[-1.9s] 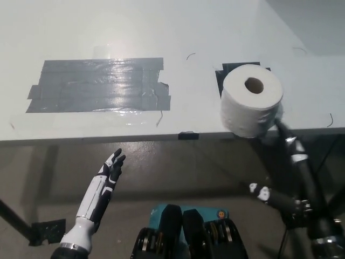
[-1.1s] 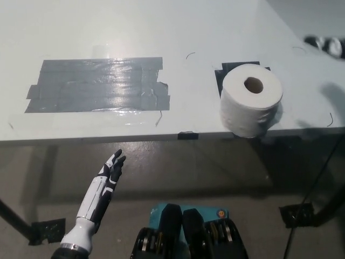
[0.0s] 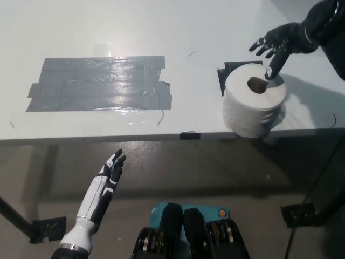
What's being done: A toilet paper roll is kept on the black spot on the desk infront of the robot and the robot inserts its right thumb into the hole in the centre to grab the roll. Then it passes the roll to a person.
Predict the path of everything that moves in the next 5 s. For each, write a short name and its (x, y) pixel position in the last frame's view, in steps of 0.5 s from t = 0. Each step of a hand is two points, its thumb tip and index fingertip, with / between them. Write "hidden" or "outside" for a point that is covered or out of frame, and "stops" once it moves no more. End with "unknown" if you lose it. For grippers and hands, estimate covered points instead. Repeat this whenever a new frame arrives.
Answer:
white toilet paper roll: (253, 100) (253, 100) (253, 100) (253, 100) (253, 100) (253, 100) (253, 100) (253, 101) (252, 101) (248, 98) (259, 84)
left robot hand: (120, 167)/(121, 149) (121, 166)/(122, 148) (123, 165)/(124, 146) (124, 164)/(124, 144) (124, 162)/(125, 142) (124, 160)/(125, 141) (124, 159)/(125, 140) (125, 158)/(125, 139) (125, 155)/(126, 136) stops
right robot hand: (267, 78)/(249, 50) (267, 82)/(248, 54) (266, 82)/(248, 54) (260, 80)/(246, 44) (252, 79)/(243, 36) (254, 80)/(243, 41) (257, 83)/(244, 46) (257, 90)/(242, 57) (253, 94)/(235, 67) (245, 86)/(246, 60) (276, 79)/(280, 57)

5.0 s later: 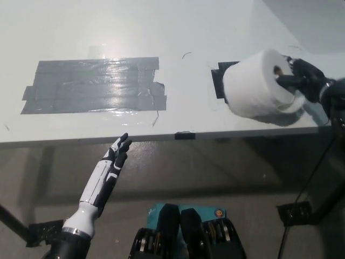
white toilet paper roll: (259, 84) (276, 73) (276, 47) (271, 33) (261, 31) (240, 32) (225, 42) (209, 34) (194, 26) (191, 1) hidden
left robot hand: (126, 153)/(127, 133) (126, 149)/(128, 131) (128, 138)/(129, 119) (129, 133)/(131, 114) (129, 138)/(130, 119) (130, 138)/(132, 119) (131, 138)/(132, 119) (136, 138)/(132, 117) (140, 139)/(132, 117) stops
right robot hand: (276, 79)/(280, 57) (292, 77)/(298, 65) (284, 58)/(295, 45) (274, 50)/(290, 34) (267, 47)/(281, 30) (249, 46)/(263, 28) (236, 49)/(255, 34) (218, 39)/(242, 18) (212, 30)/(232, 7) (236, 4)/(260, 0) (240, 44)/(273, 19)
person's hand: outside outside outside outside (172, 52)/(190, 96) (174, 47)/(191, 90) (184, 14)/(190, 57) (174, 10)/(181, 50) (164, 12)/(172, 47) outside outside

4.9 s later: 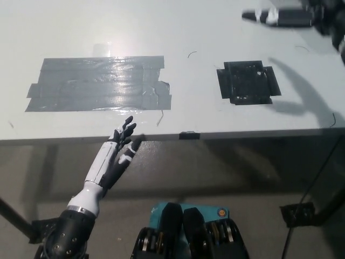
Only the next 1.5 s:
left robot hand: (142, 135)/(132, 116) (139, 143)/(131, 123) (141, 168)/(131, 146) (143, 187)/(130, 165)
right robot hand: (242, 16)/(278, 0) (233, 159)/(254, 95) (237, 188)/(256, 136) (240, 212)/(257, 169)

